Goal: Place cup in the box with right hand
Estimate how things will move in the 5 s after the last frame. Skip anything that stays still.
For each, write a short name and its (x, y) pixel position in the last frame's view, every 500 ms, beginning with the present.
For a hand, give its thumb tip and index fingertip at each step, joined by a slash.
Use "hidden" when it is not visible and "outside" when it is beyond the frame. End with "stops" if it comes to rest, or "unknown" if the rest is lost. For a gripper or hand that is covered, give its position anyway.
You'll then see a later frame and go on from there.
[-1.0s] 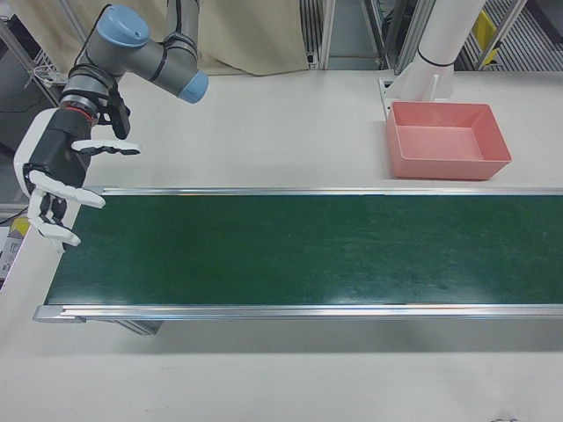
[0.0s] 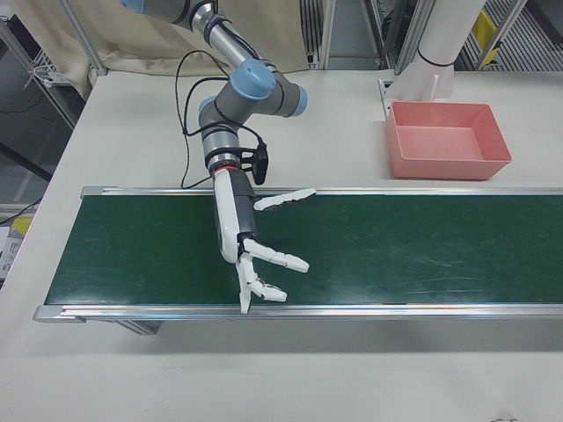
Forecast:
blue plastic cup: hidden hidden hidden (555, 238) (519, 238) (459, 237) (394, 237) (354, 236) (352, 214) (407, 156) (438, 124)
white five-fingered robot hand: (315, 192)/(308, 267) (332, 199)/(322, 279) (341, 203)/(332, 279) (350, 207)/(343, 280) (358, 208)/(354, 275) (362, 207)/(360, 269) (362, 207)/(360, 268) (347, 209)/(355, 262) (353, 190)/(372, 235) (402, 134)/(432, 173) (433, 104)/(464, 137)

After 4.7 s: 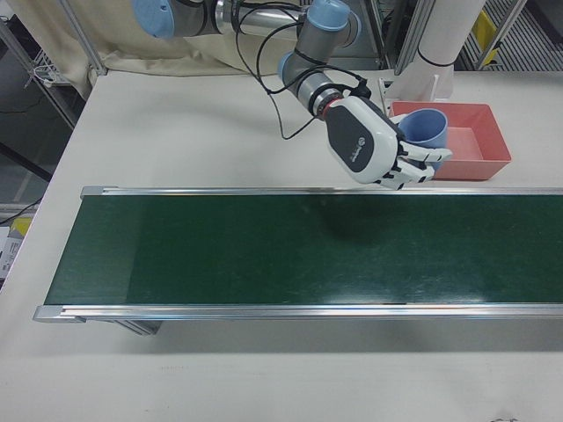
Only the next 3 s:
blue plastic cup: (424, 138) (445, 117) (455, 114) (444, 147) (459, 152) (478, 154) (479, 154)
white five-fingered robot hand: (417, 117)/(451, 154) (440, 99)/(470, 129) (458, 85)/(485, 113) (464, 83)/(493, 113) (456, 92)/(481, 120) (446, 102)/(467, 128) (333, 151)/(335, 190)

